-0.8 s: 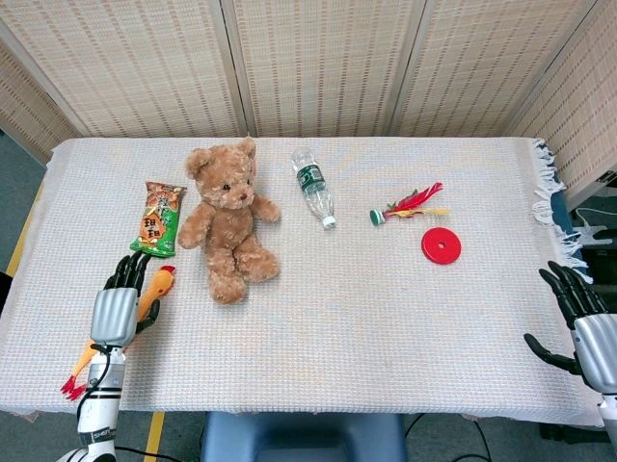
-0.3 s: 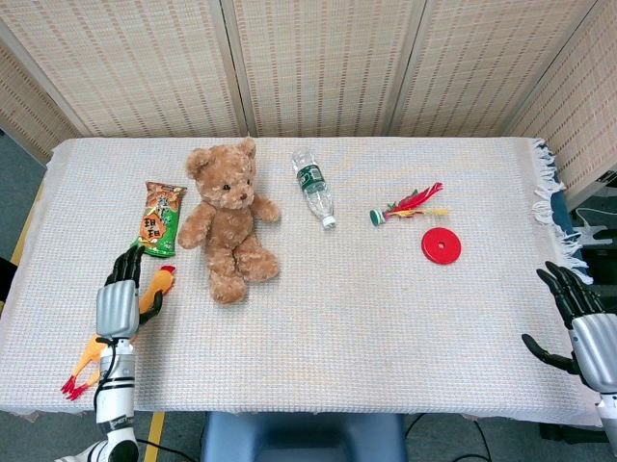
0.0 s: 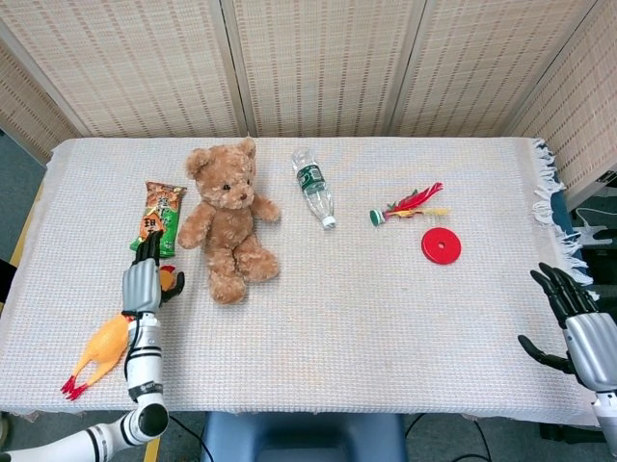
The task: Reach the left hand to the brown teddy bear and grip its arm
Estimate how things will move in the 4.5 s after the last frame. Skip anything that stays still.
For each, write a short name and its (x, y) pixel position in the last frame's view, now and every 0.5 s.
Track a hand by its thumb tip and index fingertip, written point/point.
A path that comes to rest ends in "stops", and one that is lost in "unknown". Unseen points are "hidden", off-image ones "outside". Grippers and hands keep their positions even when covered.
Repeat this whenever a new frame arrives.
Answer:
brown teddy bear: (229, 220) (229, 220) (230, 220) (231, 222) (233, 223) (234, 223) (234, 224) (233, 225) (224, 228) (211, 228)
left robot hand: (181, 273)/(162, 231) (204, 249)/(182, 209) (214, 242)/(191, 202) (206, 237)/(197, 211) (207, 236)/(200, 213) (208, 236)/(202, 215) (209, 240)/(202, 219) (210, 247)/(205, 226) (197, 264)/(197, 233) (175, 282)/(179, 238)

